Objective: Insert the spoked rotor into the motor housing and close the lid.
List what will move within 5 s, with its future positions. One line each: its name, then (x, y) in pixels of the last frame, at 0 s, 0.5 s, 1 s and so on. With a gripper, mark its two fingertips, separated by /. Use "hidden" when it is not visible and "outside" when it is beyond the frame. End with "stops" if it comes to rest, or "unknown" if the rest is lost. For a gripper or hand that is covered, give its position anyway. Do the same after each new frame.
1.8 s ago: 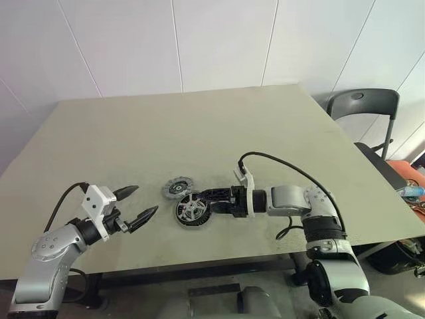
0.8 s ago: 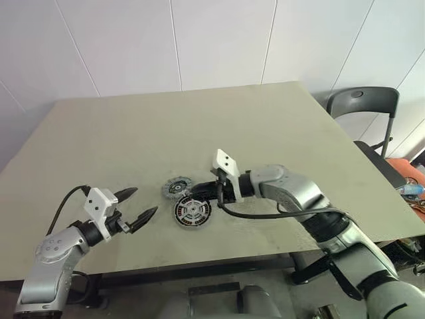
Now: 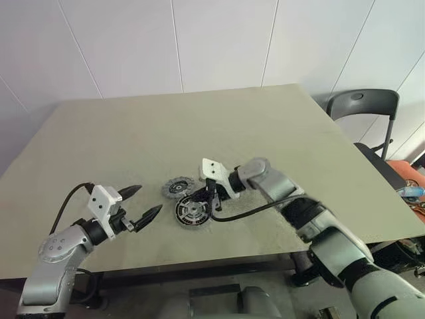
silver spoked rotor: (193, 210) (193, 210) (193, 210) (191, 209) (185, 208) (182, 202) (185, 202) (186, 205) stops
round motor housing: (193, 212) (193, 212) (193, 212) (191, 211) (186, 210) (182, 204) (185, 204) (187, 206) stops
round gray motor lid: (178, 187) (178, 187) (178, 187) (176, 187) (186, 185) hidden hidden hidden (215, 192) stops
right gripper: (190, 195)/(191, 199) (189, 185)/(212, 209) (199, 197)/(224, 213) (205, 203)/(218, 210) (192, 204)/(204, 216) (181, 202)/(189, 217) (182, 202)/(189, 216) (178, 210)/(182, 221) (168, 194)/(168, 199) (192, 181)/(197, 189) (221, 172)/(232, 181)

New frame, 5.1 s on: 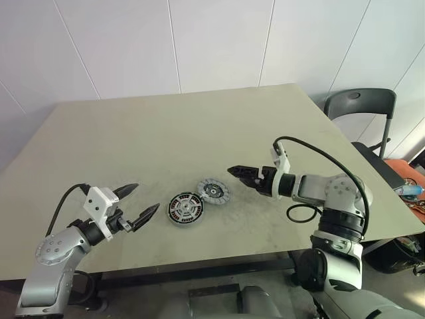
round gray motor lid: (214, 191) (214, 191) (214, 191) (214, 191) (213, 190) (208, 182) (202, 180) (205, 181) (211, 187) (214, 191) (213, 191)
right gripper: (227, 170)/(238, 179) (223, 190)/(233, 201) (212, 195)/(224, 210) (209, 190)/(221, 207) (216, 191)/(222, 200) (213, 190)/(217, 195) (208, 187)/(211, 190) (213, 181)/(201, 196) (216, 178)/(216, 192) (222, 180)/(231, 193) (211, 184)/(222, 202)

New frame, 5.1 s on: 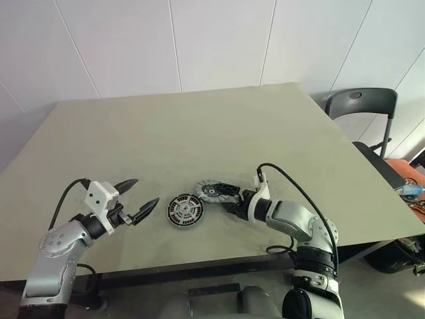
round gray motor lid: (212, 191) (210, 185) (208, 181) (199, 180) (191, 178) (189, 180) (188, 183) (187, 187) (184, 188) (180, 189) (179, 192)
left gripper: (138, 179)/(159, 197) (137, 180)/(159, 198) (137, 180)/(158, 198) (136, 179)/(157, 196) (135, 177)/(157, 194) (134, 177)/(156, 194) (133, 178)/(155, 196) (130, 183)/(153, 200) (129, 185)/(151, 202) (127, 187)/(150, 204) (126, 190)/(148, 206)
right gripper: (209, 185)/(220, 203) (218, 189)/(221, 193) (216, 186)/(218, 190) (210, 183)/(211, 187) (204, 180)/(203, 185) (198, 177)/(195, 186) (189, 172)/(184, 189) (181, 171)/(174, 193) (179, 173)/(173, 194) (177, 176)/(171, 194) (175, 180)/(173, 198)

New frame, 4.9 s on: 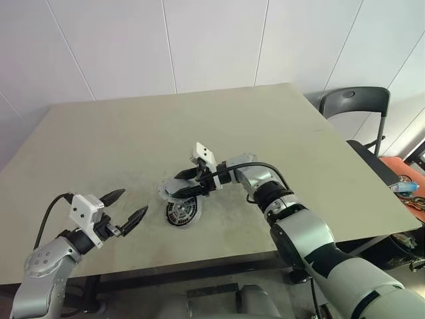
round motor housing: (184, 211) (189, 214) (192, 214) (195, 215) (195, 215) stops
round gray motor lid: (177, 190) (183, 201) (190, 207) (195, 212) (195, 212) (197, 212) (198, 212) (197, 211) (197, 209) stops
left gripper: (126, 189)/(148, 206) (126, 190)/(147, 206) (127, 187)/(150, 203) (129, 184)/(153, 201) (134, 188)/(156, 205) (139, 187)/(159, 204) (142, 187)/(162, 205) (143, 187)/(162, 205) (143, 186)/(163, 204) stops
right gripper: (174, 177)/(171, 195) (179, 188)/(182, 209) (178, 185)/(185, 209) (178, 173)/(185, 200) (205, 179)/(200, 203) (202, 189)/(196, 215) (198, 196)/(193, 221) (196, 196)/(192, 220) (194, 194)/(191, 218) stops

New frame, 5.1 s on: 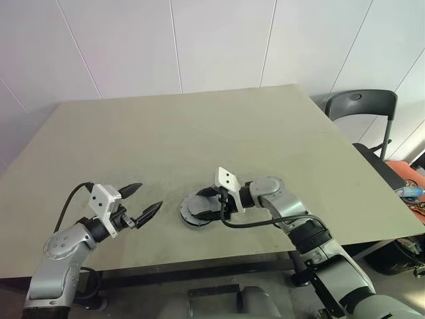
left gripper: (142, 183)/(163, 201) (142, 183)/(163, 201) (142, 184)/(163, 202) (143, 184)/(164, 202) (143, 184)/(164, 202) (149, 186)/(165, 199) (166, 192)/(173, 198) (183, 198)/(186, 199) (187, 198)/(190, 200) stops
right gripper: (196, 193)/(193, 216) (196, 194)/(193, 217) (195, 195)/(192, 218) (195, 195)/(192, 218) (194, 195)/(191, 218) (194, 195)/(192, 218) (195, 195)/(192, 218) (194, 195)/(192, 218) (194, 195)/(192, 218) (199, 194)/(198, 216) (213, 192)/(221, 204)

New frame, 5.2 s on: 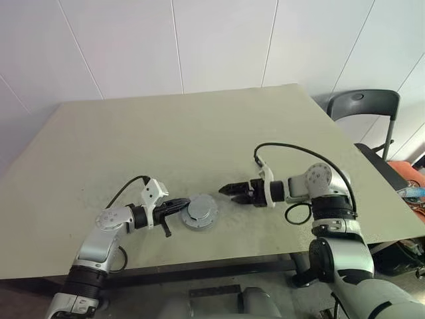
round motor housing: (199, 213) (197, 213) (196, 213) (195, 208) (197, 195) (195, 186) (188, 187) (183, 191) (179, 191) (161, 185) (118, 165)
round gray motor lid: (199, 210) (198, 210) (196, 211) (195, 205) (197, 192) (195, 183) (188, 184) (183, 189) (179, 189) (161, 183) (118, 163)
left gripper: (189, 199)/(191, 201) (187, 199)/(189, 200) (186, 199)/(188, 200) (182, 192)/(184, 195) (173, 182)/(176, 189) (170, 178)/(173, 188) (176, 181)/(176, 192) (177, 184)/(174, 196) (172, 184)/(170, 196) (154, 179)/(154, 189) (112, 160)/(114, 170)
right gripper: (218, 191)/(230, 199) (214, 198)/(224, 206) (209, 204)/(217, 210) (207, 201)/(214, 207) (210, 189)/(216, 195) (209, 180)/(214, 187) (202, 180)/(208, 187) (198, 183)/(205, 190) (199, 181)/(206, 191) (204, 177)/(207, 189) (218, 169)/(207, 181)

